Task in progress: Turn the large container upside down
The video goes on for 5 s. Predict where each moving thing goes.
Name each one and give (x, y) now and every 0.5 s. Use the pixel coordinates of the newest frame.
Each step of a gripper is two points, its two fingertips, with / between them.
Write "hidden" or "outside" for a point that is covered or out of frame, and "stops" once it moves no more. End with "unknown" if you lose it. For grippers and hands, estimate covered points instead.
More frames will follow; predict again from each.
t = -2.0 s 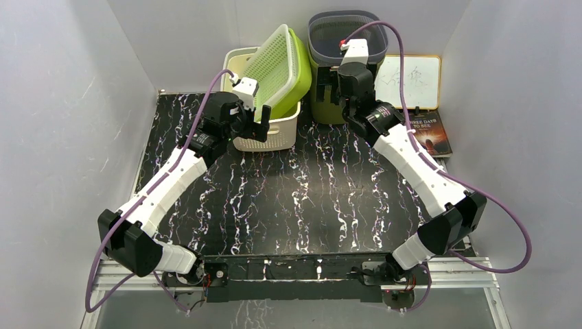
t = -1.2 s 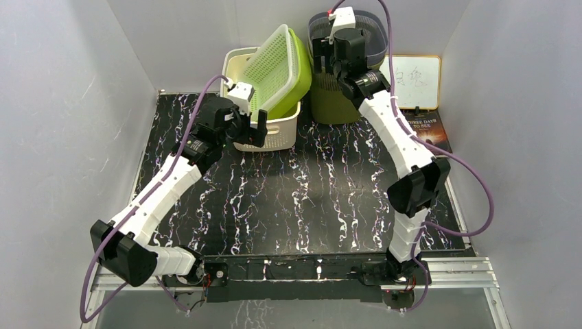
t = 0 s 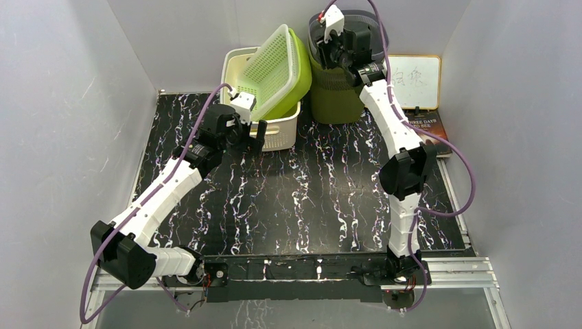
gray slatted bin: (343, 65) (343, 65) (342, 65) (345, 67) (351, 76) (350, 84) (357, 86) (359, 96) (355, 109) (362, 99) (379, 85)
olive green slatted bin: (341, 75) (341, 75) (340, 75) (343, 77) (348, 87) (348, 96) (353, 98) (352, 111) (343, 121) (346, 117) (349, 114)
robot's left gripper: (236, 131)/(263, 141) (233, 136)/(260, 146) (231, 137)/(258, 147) (229, 137)/(257, 147) (230, 137)/(258, 146) (228, 142)/(256, 150) (228, 143)/(256, 152) (229, 144)/(256, 152) stops
robot's right gripper: (318, 54)/(326, 49) (317, 54)/(322, 51) (314, 57)/(320, 53) (316, 58)/(318, 57) (327, 68)/(329, 66) (315, 83)/(327, 77) (319, 82)/(321, 80) (322, 77)/(325, 76) (331, 72)/(334, 71) (326, 74)/(329, 72) (335, 69)/(338, 67)

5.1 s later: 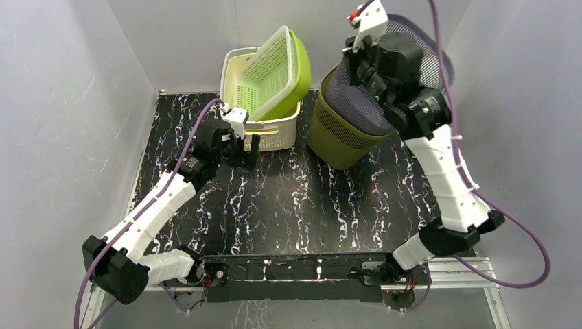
gray slatted bin: (383, 82) (379, 54) (357, 52) (313, 95) (288, 126) (263, 143) (234, 163) (206, 188) (218, 183) stops
robot's left gripper: (230, 148)/(257, 157) (230, 144)/(257, 152) (212, 94)/(246, 100) (160, 70)/(202, 67) (154, 73)/(195, 68) (163, 76)/(203, 72) (167, 83)/(206, 79) (167, 85)/(207, 83) (171, 90)/(210, 88) (178, 90)/(216, 90) (180, 87)/(219, 88)
robot's right gripper: (345, 56)/(348, 54) (378, 19)/(382, 18) (371, 22)/(375, 20) (324, 65)/(326, 63) (298, 101)/(299, 99) (232, 168)/(233, 166) (232, 149)/(234, 147) (216, 162)/(218, 161) (254, 165)/(254, 165) (275, 180)/(275, 181) (263, 155)/(262, 156)

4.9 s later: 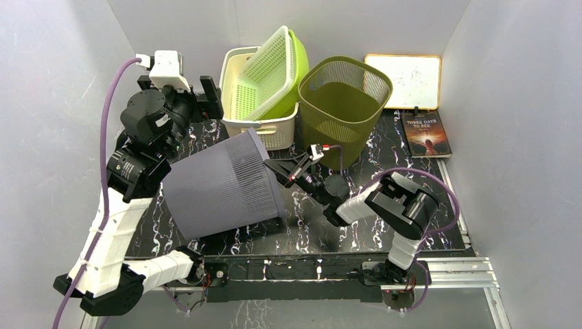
gray slatted bin: (226, 185) (207, 181) (216, 175) (232, 178) (248, 181) (252, 184) (255, 180) (241, 178) (195, 171) (166, 166) (166, 166)
robot's left gripper: (180, 88)/(218, 88) (180, 86)/(219, 87) (178, 87)/(217, 89) (183, 90)/(221, 92) (188, 95)/(225, 97) (194, 99)/(230, 101) (201, 100)/(236, 103) (210, 94)/(244, 99) (214, 96)/(247, 104) (212, 111)/(245, 118) (176, 133)/(211, 128)
robot's right gripper: (265, 160)/(264, 161) (242, 144)/(241, 145) (268, 149)/(267, 151) (290, 163)/(289, 165) (299, 177)/(299, 184) (298, 171)/(301, 177) (313, 171)/(322, 175) (291, 193)/(305, 192) (232, 175)/(246, 174) (215, 168)/(230, 167) (233, 162)/(251, 157)

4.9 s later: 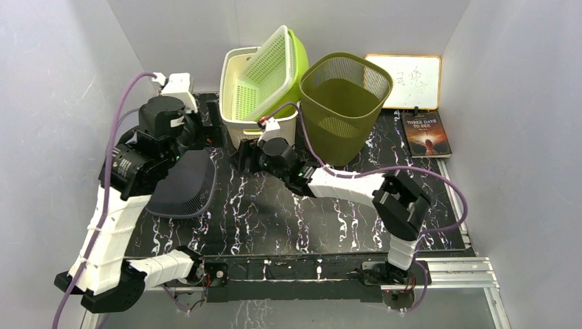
gray slatted bin: (166, 166) (166, 166) (166, 166) (166, 157) (158, 119) (158, 107) stops
olive green slatted bin: (342, 108) (342, 108) (342, 108) (342, 108) (342, 108) (342, 108) (342, 108) (344, 109) (355, 113) (352, 124) (301, 158)
robot's left gripper: (189, 128)/(223, 126) (136, 168)/(169, 148) (147, 182)/(178, 163) (164, 164)/(195, 150) (174, 123)/(203, 117) (190, 97)/(218, 98) (187, 103)/(218, 102) (197, 127)/(225, 126) (198, 132)/(226, 131) (194, 128)/(223, 128) (181, 93)/(213, 94)
robot's right gripper: (229, 159)/(247, 155) (246, 176)/(264, 170) (248, 175)/(271, 165) (257, 173)/(282, 164) (267, 166)/(293, 158) (275, 164)/(302, 156) (276, 113)/(307, 104) (304, 105)/(326, 98) (317, 106)/(321, 105) (324, 113)/(327, 112) (322, 119)/(324, 119)

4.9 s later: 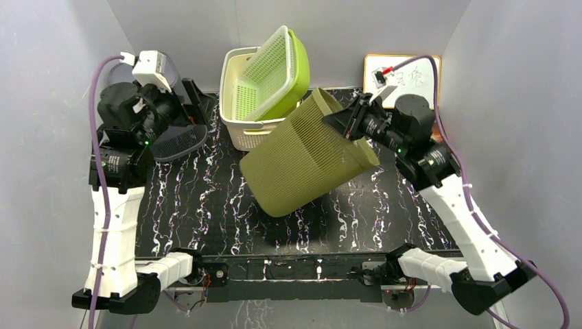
olive green slatted bin: (308, 154) (257, 185) (240, 192) (228, 194) (223, 188) (227, 193) (228, 196) (230, 198) (232, 195) (230, 173) (205, 179)
robot's left gripper: (183, 97)/(214, 98) (174, 82)/(207, 83) (176, 83)/(208, 83) (180, 82)/(211, 82) (181, 82)/(212, 81) (185, 85)/(216, 85) (184, 86)/(215, 86) (188, 90)/(218, 90) (188, 89)/(218, 89) (181, 81)/(213, 82) (182, 83)/(214, 83)
robot's right gripper: (324, 116)/(326, 116) (280, 152)/(281, 152) (267, 165)/(267, 165) (262, 149)/(261, 150) (310, 172)/(310, 173) (275, 122)/(286, 119) (259, 158)/(269, 149) (264, 178)/(268, 170) (266, 187)/(266, 186) (267, 163)/(266, 163) (236, 166)/(235, 166)

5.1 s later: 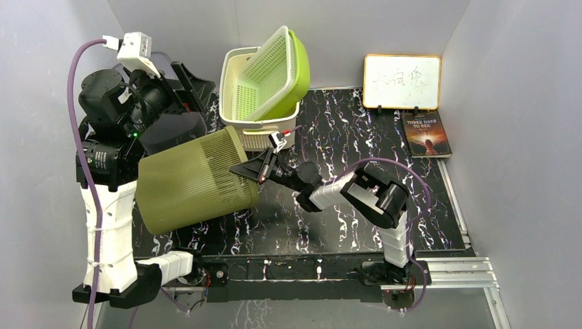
olive green slatted bin: (198, 180) (217, 175) (237, 176) (244, 178) (259, 168) (275, 162) (285, 167) stops
cream basket with handles: (261, 102) (263, 102) (274, 103) stops
lime green tub with white perforated insert: (271, 77) (274, 77) (283, 77) stops
robot's left gripper: (181, 82)/(213, 82) (178, 83)/(211, 83) (178, 84)/(210, 84) (180, 83)/(212, 83) (183, 88)/(215, 87) (185, 90)/(216, 90) (187, 95)/(218, 95) (187, 97)/(218, 97) (187, 102)/(218, 102) stops
robot's right gripper: (231, 166)/(231, 166) (258, 168)/(257, 168) (280, 168)/(279, 169) (287, 183)/(287, 184) (303, 176)/(302, 177) (323, 176)/(322, 182) (327, 189)/(328, 196) (330, 169)/(331, 176) (329, 126)/(337, 134) (343, 150)/(365, 161) (324, 178)/(349, 183)

